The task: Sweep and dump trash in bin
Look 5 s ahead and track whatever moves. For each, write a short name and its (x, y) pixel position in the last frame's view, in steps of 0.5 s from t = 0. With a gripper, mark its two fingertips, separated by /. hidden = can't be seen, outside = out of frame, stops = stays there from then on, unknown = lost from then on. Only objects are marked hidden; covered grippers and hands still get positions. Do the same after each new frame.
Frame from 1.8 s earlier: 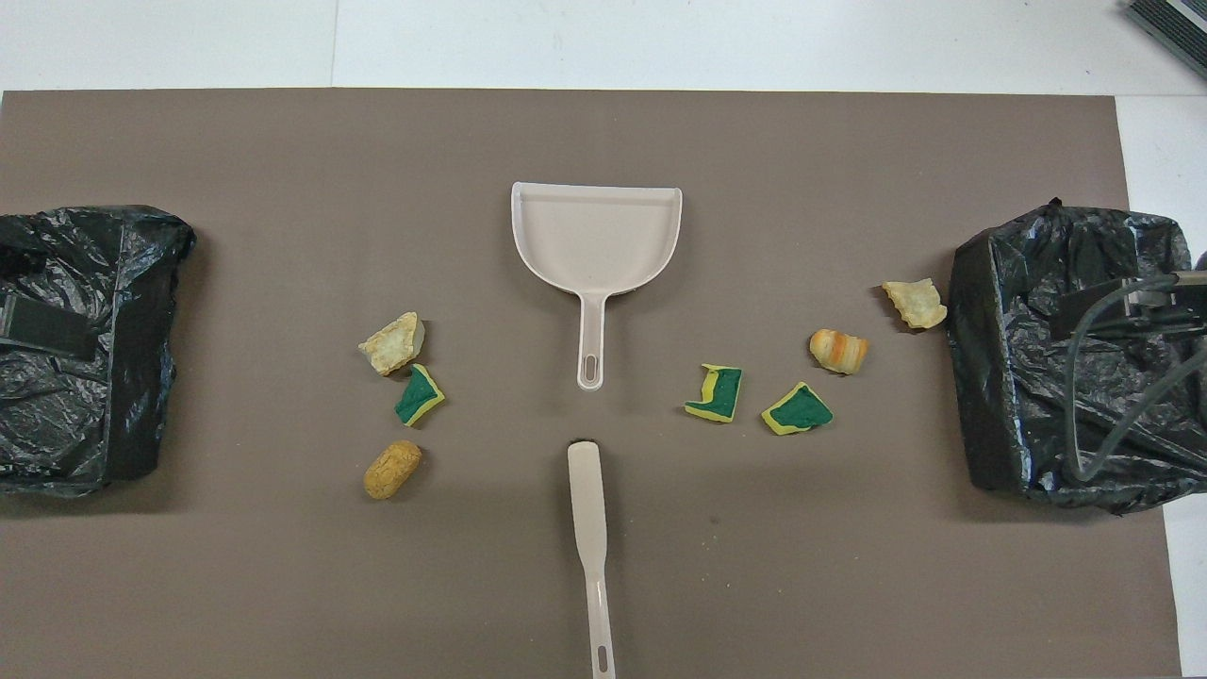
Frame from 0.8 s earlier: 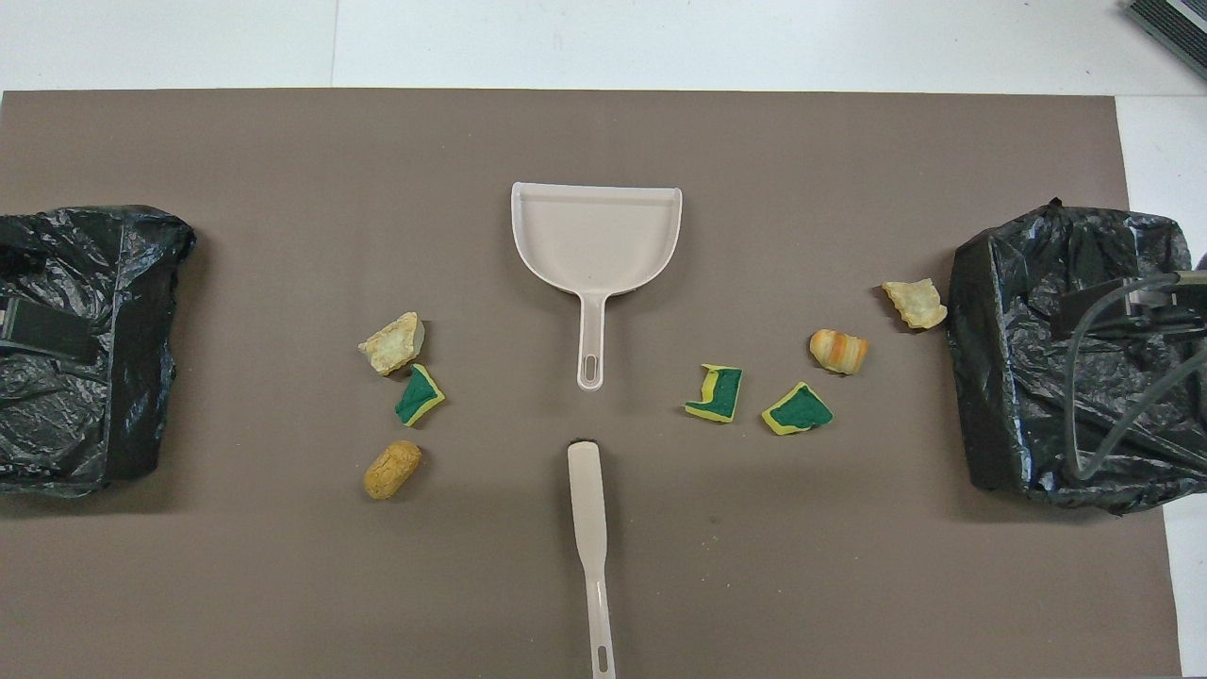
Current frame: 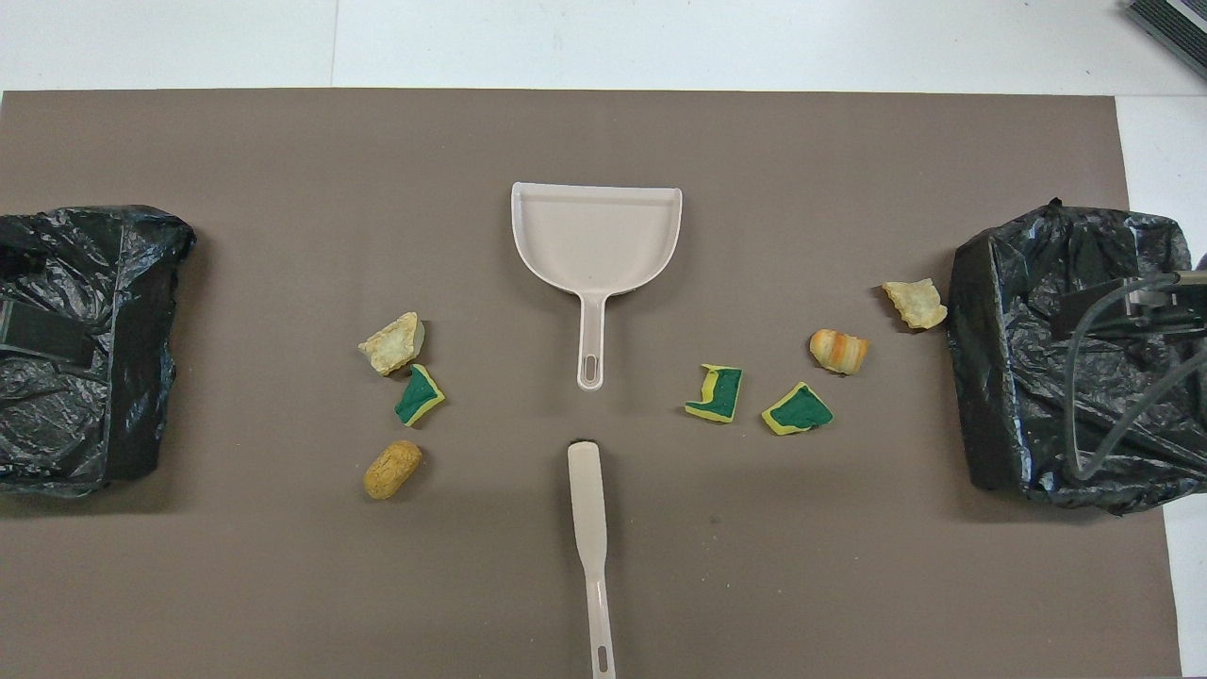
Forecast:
robot's left gripper: (76, 352)/outside (91, 355)/outside (233, 388)/(117, 379) (400, 453)/(297, 446) (498, 523)/(407, 520) (590, 581)/(509, 584) (617, 597)/(541, 604) (613, 594)/(540, 601) (620, 604)/(550, 608) (616, 601)/(560, 604) (600, 600)/(580, 601)
robot's right gripper: (1158, 335)/(1054, 332) (1158, 335)/(1054, 332) (1148, 341)/(1044, 338) (1117, 345)/(1017, 344) (992, 321)/(906, 326) (879, 302)/(800, 304) (801, 297)/(724, 299) (718, 311)/(644, 306) (641, 314)/(570, 304) (613, 313)/(554, 305) (615, 329)/(567, 323)

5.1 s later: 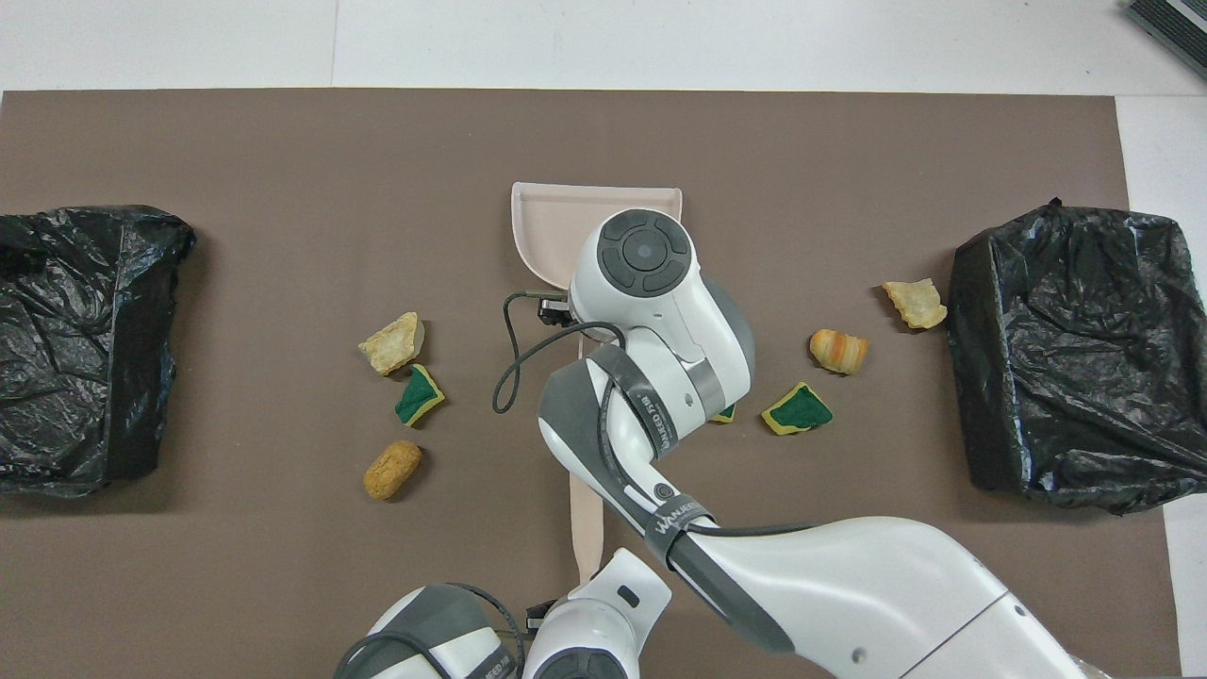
beige dustpan: (596, 257) (598, 255) (632, 234) (681, 234) (653, 286) (642, 335) (637, 368) (637, 373) (633, 372) (625, 372) (616, 373)
beige hand brush: (590, 560) (581, 560) (545, 536) (488, 496) (420, 446) (353, 410) (334, 394) (321, 388) (410, 409) (459, 425) (552, 439)
pale striped bread piece: (392, 343) (392, 343) (392, 343) (392, 343) (392, 343) (392, 343) (392, 343) (392, 343) (454, 340) (495, 338) (573, 341)
green and yellow sponge piece: (419, 394) (419, 394) (419, 394) (419, 394) hidden (419, 394) (419, 394) (419, 394) (464, 397) (501, 401) (607, 371)
robot's left gripper: (600, 600)/(580, 601) (592, 601)/(571, 603) (558, 575)/(538, 579) (504, 531)/(483, 536) (438, 480)/(417, 485) (359, 445)/(338, 448) (345, 432)/(324, 435) (337, 426)/(317, 428) (416, 443)/(396, 446) (523, 471)/(504, 474) (583, 474)/(564, 478)
robot's right gripper: (615, 330)/(568, 324) (601, 333)/(578, 330) (661, 310)/(637, 310) (738, 310)/(716, 320) (740, 321)/(728, 341) (744, 341)/(740, 364) (729, 349)/(729, 372) (730, 353)/(731, 376) (725, 350)/(726, 373) (706, 355)/(706, 378) (706, 355)/(706, 378)

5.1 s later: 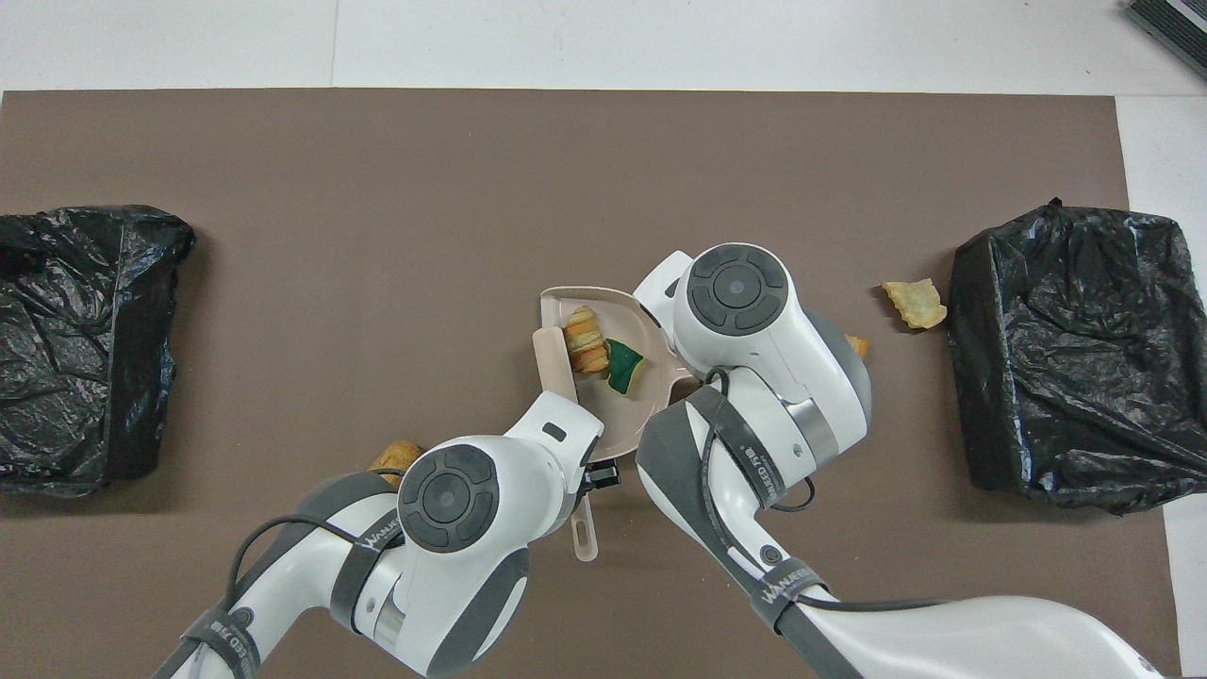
beige hand brush: (566, 441) (487, 470) (439, 488) (375, 562) (349, 547) (412, 501) (492, 452) (527, 446) (558, 444) (540, 500) (551, 540)
golden brown nugget: (392, 468) hidden hidden (392, 468) (392, 468) (442, 437) (516, 384) (549, 377) (579, 372) (570, 396) (575, 384)
robot's left gripper: (587, 477)/(568, 481) (530, 503)/(510, 510) (440, 543)/(419, 555) (403, 591)/(383, 604) (377, 574)/(358, 586) (442, 530)/(423, 538) (527, 480)/(509, 487) (573, 474)/(554, 478) (573, 504)/(554, 507) (557, 536)/(536, 540) (575, 611)/(553, 616)

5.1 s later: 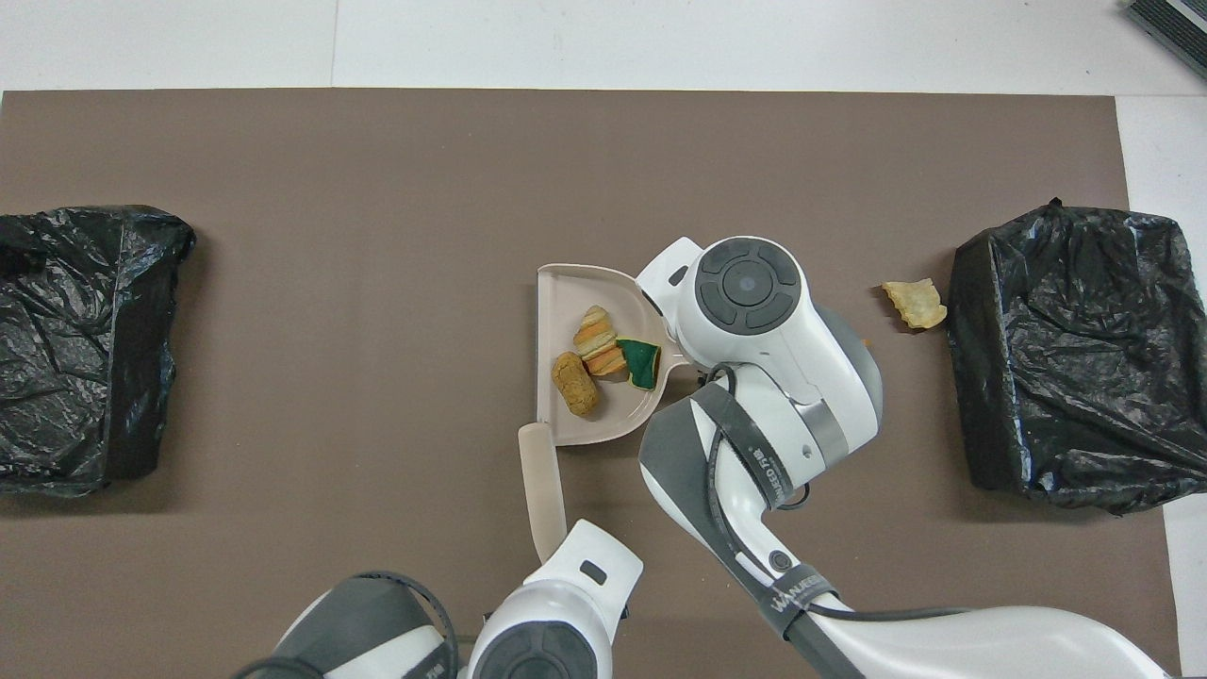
beige dustpan: (611, 355) (715, 345) (794, 345) (905, 340) (1036, 340) (1139, 337) (1191, 344) (1205, 358) (1205, 359) (1205, 346) (1205, 341)
beige hand brush: (553, 545) (586, 619) (592, 624) (592, 622) (594, 618) (601, 618) stops
pale striped bread piece: (598, 341) (700, 334) (773, 334) (880, 329) (1007, 330) (1110, 328) (1141, 339) (1106, 358) (1080, 369) (1078, 377) (1077, 379)
green and yellow sponge piece: (639, 362) (745, 347) (823, 343) (932, 339) (1061, 343) (1162, 343) (1196, 356) (1202, 373) (1205, 370) (1205, 353) (1205, 347)
golden brown nugget: (575, 383) (681, 381) (758, 385) (865, 381) (988, 379) (1084, 374) (1082, 378) (1045, 389) (1033, 392) stops
robot's left gripper: (580, 623)/(558, 627) (603, 675)/(581, 677) outside (606, 671)/(586, 673) (613, 670)/(579, 674) (626, 621)/(552, 632) (543, 499)/(464, 509) (422, 427)/(329, 434) (304, 398)/(197, 403) (200, 387)/(83, 386) (174, 354)/(56, 357)
robot's right gripper: (717, 338)/(717, 362) (816, 312)/(820, 337) (940, 293)/(949, 319) (1095, 297)/(1104, 324) outside outside outside outside outside outside outside

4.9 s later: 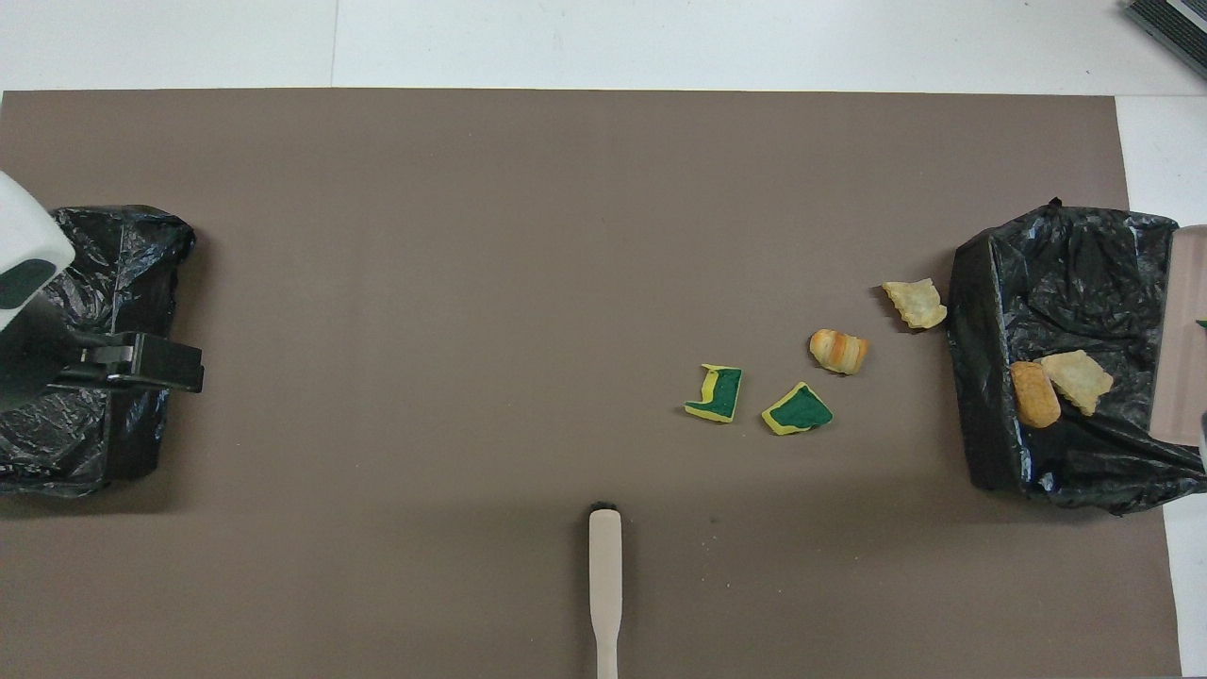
beige dustpan: (1205, 339) (1205, 346) (1188, 344) (1204, 340) (1175, 349) (1186, 349) (1166, 365) (1067, 360) (947, 338) (834, 322) (747, 316)
green and yellow sponge piece: (1205, 345) (1205, 357) (1158, 360) (1199, 352) hidden (1111, 366) hidden hidden hidden hidden (1109, 366)
robot's left gripper: (176, 358)/(59, 360) (162, 347)/(42, 346) (156, 347)/(35, 344) (139, 347)/(18, 344) stops
robot's right gripper: outside outside outside outside outside outside outside outside/(1205, 410) (1061, 420)/(1038, 439) (910, 427)/(881, 437) (737, 419)/(709, 423)

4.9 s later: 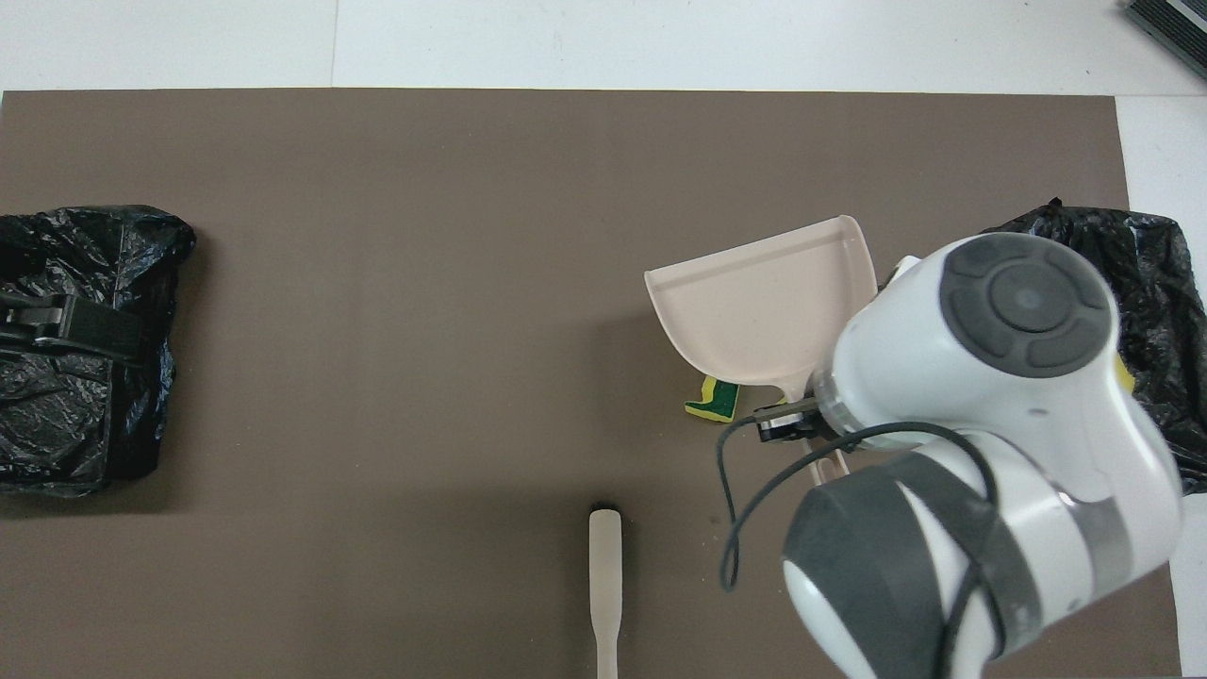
beige dustpan: (769, 317) (693, 315) (624, 313) (599, 312) stops
robot's left gripper: (133, 350)/(13, 346) (133, 350)/(12, 346) (131, 350)/(11, 346) (130, 349)/(9, 346) (130, 349)/(9, 346) (122, 348)/(1, 346) (159, 345)/(42, 339) (298, 352)/(189, 342) (440, 363)/(348, 348) (579, 403)/(501, 395) (629, 413)/(556, 410)
robot's right gripper: (785, 422)/(756, 427) (671, 405)/(645, 406) (618, 393)/(595, 392) (628, 392)/(578, 390) (645, 385)/(571, 383) (668, 444)/(587, 441) (649, 543)/(567, 537) (655, 618)/(576, 612) outside/(573, 674) outside outside

